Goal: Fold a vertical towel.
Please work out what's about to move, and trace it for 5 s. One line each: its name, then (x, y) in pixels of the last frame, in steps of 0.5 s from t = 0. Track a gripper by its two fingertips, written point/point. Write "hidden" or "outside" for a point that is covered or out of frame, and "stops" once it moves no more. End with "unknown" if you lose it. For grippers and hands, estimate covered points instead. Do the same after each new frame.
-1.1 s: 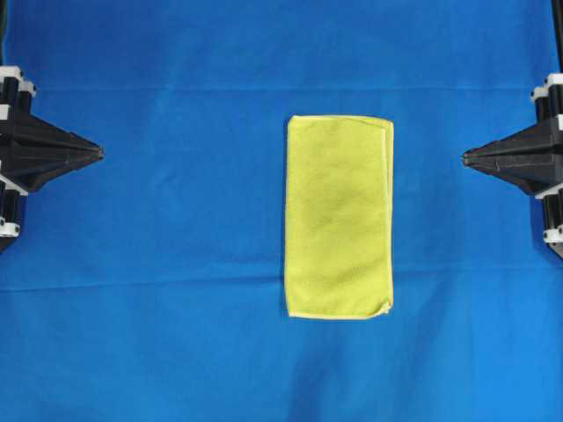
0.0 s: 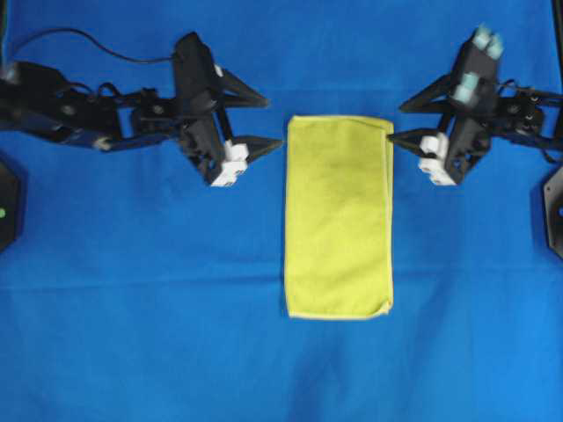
yellow towel: (339, 217) (339, 216) (339, 214) (338, 207) (334, 173) (337, 171) (335, 199) (335, 212) stops
robot's left gripper: (268, 96)/(284, 144) (287, 102)/(304, 145) (298, 119)/(302, 128) (298, 116)/(301, 123) (301, 79)/(303, 86) (296, 76)/(299, 84) (292, 160)/(293, 168) (296, 221)/(296, 229) (298, 229)/(298, 238) (296, 242)/(292, 285) (287, 237)/(279, 283)
robot's right gripper: (383, 146)/(401, 101) (369, 149)/(387, 108) (372, 137)/(379, 122) (371, 133)/(378, 118) (372, 101)/(380, 86) (374, 91)/(382, 74) (378, 167)/(382, 149) (378, 223)/(380, 205) (372, 235)/(374, 216) (375, 290)/(372, 244) (377, 291)/(371, 239)

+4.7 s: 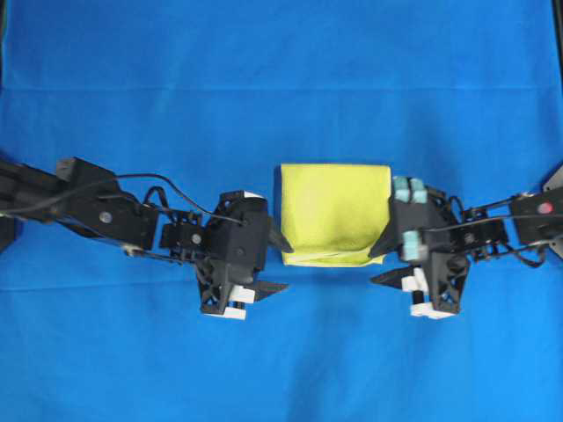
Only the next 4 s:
robot's left gripper: (294, 246)/(288, 289) (265, 218)/(256, 269) (164, 171)/(154, 229) (77, 169)/(66, 222) (74, 163)/(65, 214) stops
robot's right gripper: (373, 293)/(370, 246) (393, 276)/(384, 220) (469, 216)/(460, 152) (498, 212)/(491, 154) (494, 208)/(489, 153) stops

